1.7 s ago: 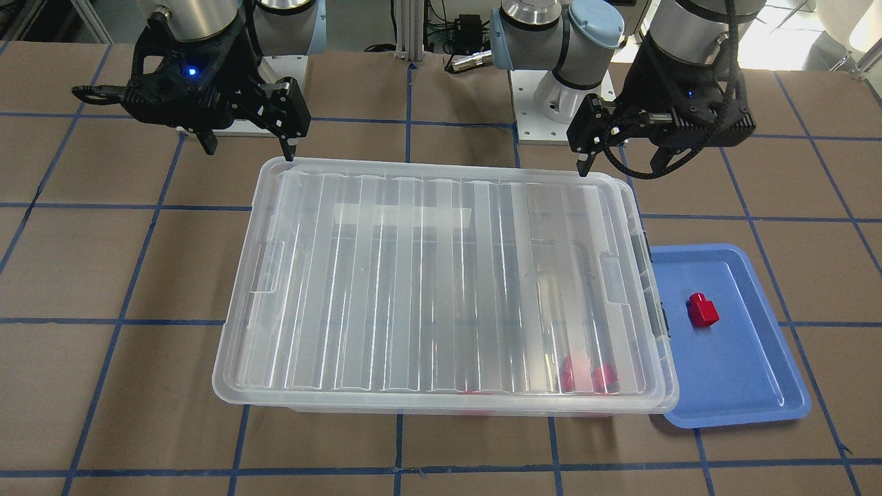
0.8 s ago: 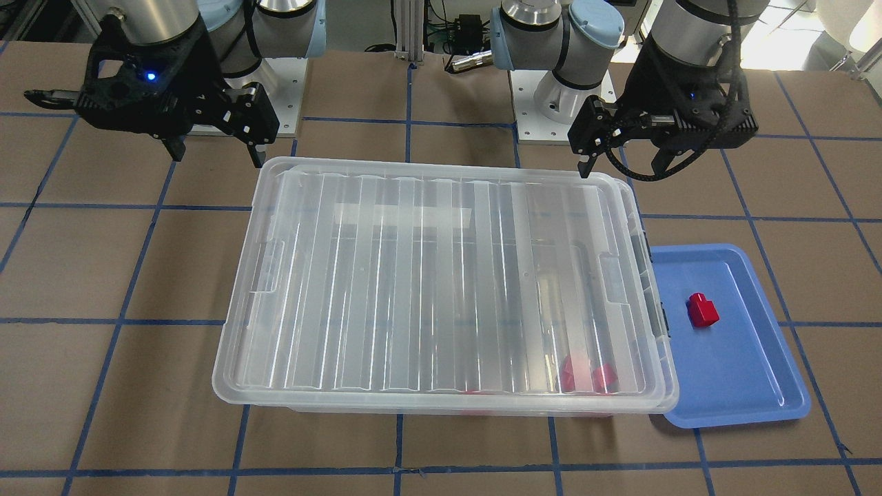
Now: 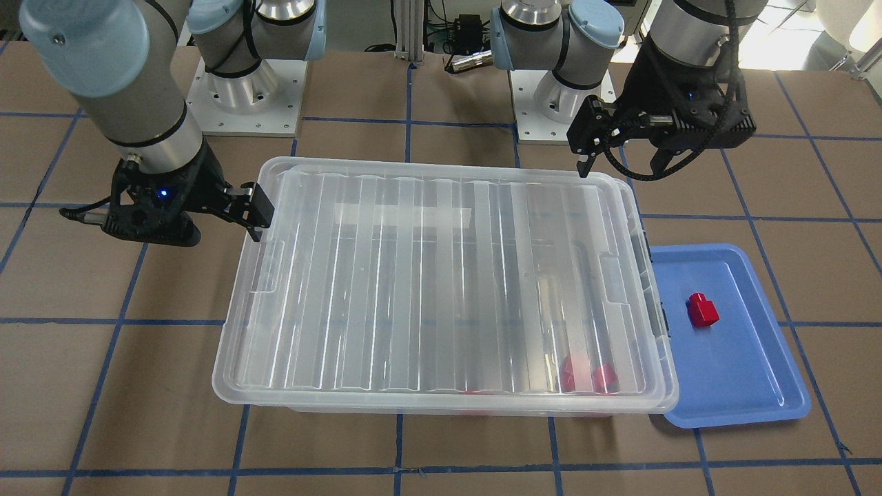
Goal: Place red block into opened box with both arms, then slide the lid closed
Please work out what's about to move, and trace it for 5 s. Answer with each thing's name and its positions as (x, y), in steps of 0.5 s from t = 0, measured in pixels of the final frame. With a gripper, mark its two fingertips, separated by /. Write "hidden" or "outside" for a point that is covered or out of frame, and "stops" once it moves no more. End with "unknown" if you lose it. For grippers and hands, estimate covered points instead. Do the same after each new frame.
clear plastic lid: (445, 281) (434, 280) (422, 279) (411, 278) (365, 277) (321, 276) (308, 276) stops
robot's left gripper: (650, 173)/(583, 174) (649, 173)/(583, 174) (648, 172)/(582, 174) (648, 174)/(581, 176) (656, 178)/(590, 180) (681, 179)/(616, 181) (744, 208)/(686, 208) (757, 270)/(713, 273) (744, 298)/(703, 304) (734, 305)/(697, 315) (719, 307)/(688, 317)
robot's right gripper: (260, 245)/(197, 239) (254, 260)/(192, 253) (240, 261)/(177, 254) (216, 265)/(150, 257) (170, 266)/(102, 259) (131, 262)/(59, 257) (115, 258)/(41, 252) (118, 259)/(42, 253) (180, 231)/(101, 229) (266, 182)/(189, 179) (264, 167)/(189, 162)

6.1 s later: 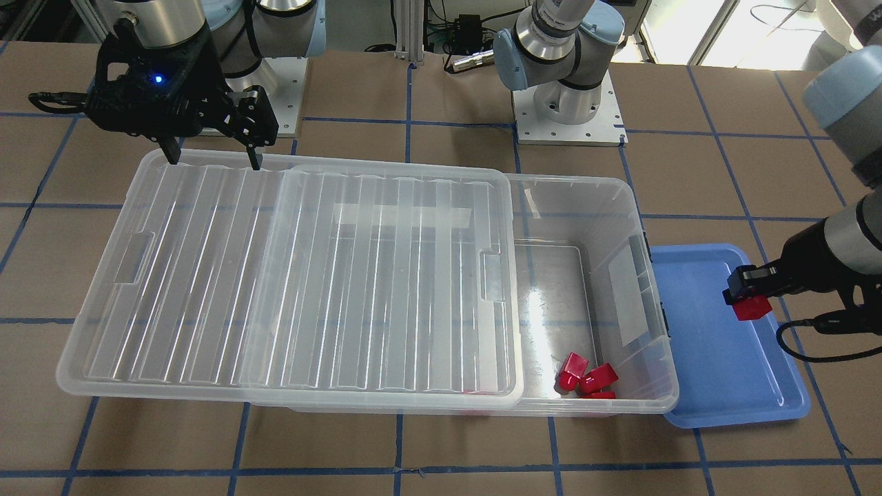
clear plastic lid: (303, 276) (303, 276) (303, 276) (303, 276) (303, 276) (303, 276) (307, 276) (314, 276) (346, 277) (398, 279) (445, 281)
red block: (750, 303) (672, 297) (598, 292) (578, 289) (569, 291) (560, 294) stops
robot's left gripper: (744, 298)/(724, 300) (656, 284)/(634, 283) (601, 285)/(581, 285) (580, 284)/(561, 285) (566, 286)/(549, 287) (563, 286)/(544, 287) (591, 291)/(548, 292) (626, 255)/(569, 256) (653, 193)/(588, 194) (644, 183)/(578, 182) (640, 184)/(575, 183)
robot's right gripper: (256, 164)/(181, 158) (246, 166)/(171, 159) (233, 167)/(158, 159) (198, 171)/(121, 164) (75, 181)/outside (82, 206)/(12, 202) (96, 217)/(30, 213) (118, 228)/(56, 226) (150, 234)/(89, 233) (204, 239)/(145, 240) (242, 243)/(183, 249)

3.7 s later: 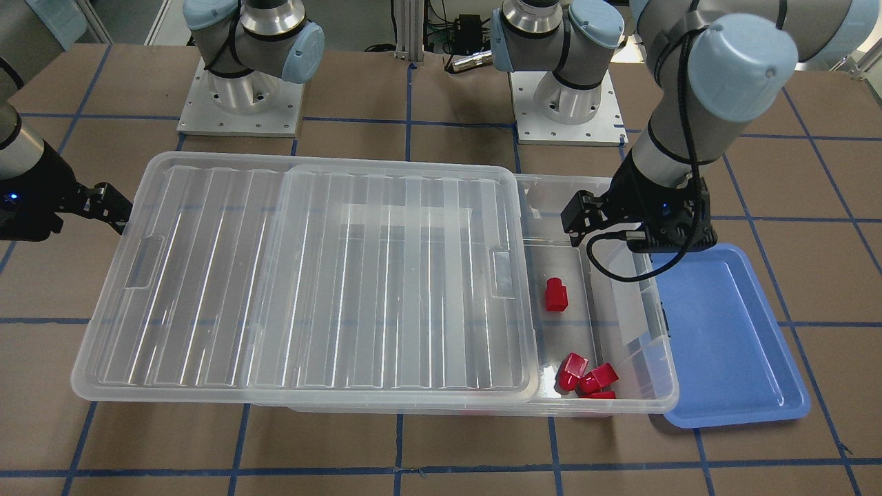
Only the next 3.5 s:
clear plastic lid: (317, 276) (369, 278) (420, 280) (445, 281) stops
robot's left gripper: (642, 226)/(581, 228) (650, 183)/(584, 182) (642, 184)/(576, 183) (639, 184)/(574, 183) (643, 182)/(576, 180) (652, 178)/(584, 179) stops
robot's right gripper: (129, 231)/(68, 229) (170, 236)/(110, 236) (229, 240)/(170, 245) (237, 245)/(176, 251) (251, 206)/(177, 209) (290, 176)/(214, 179) stops

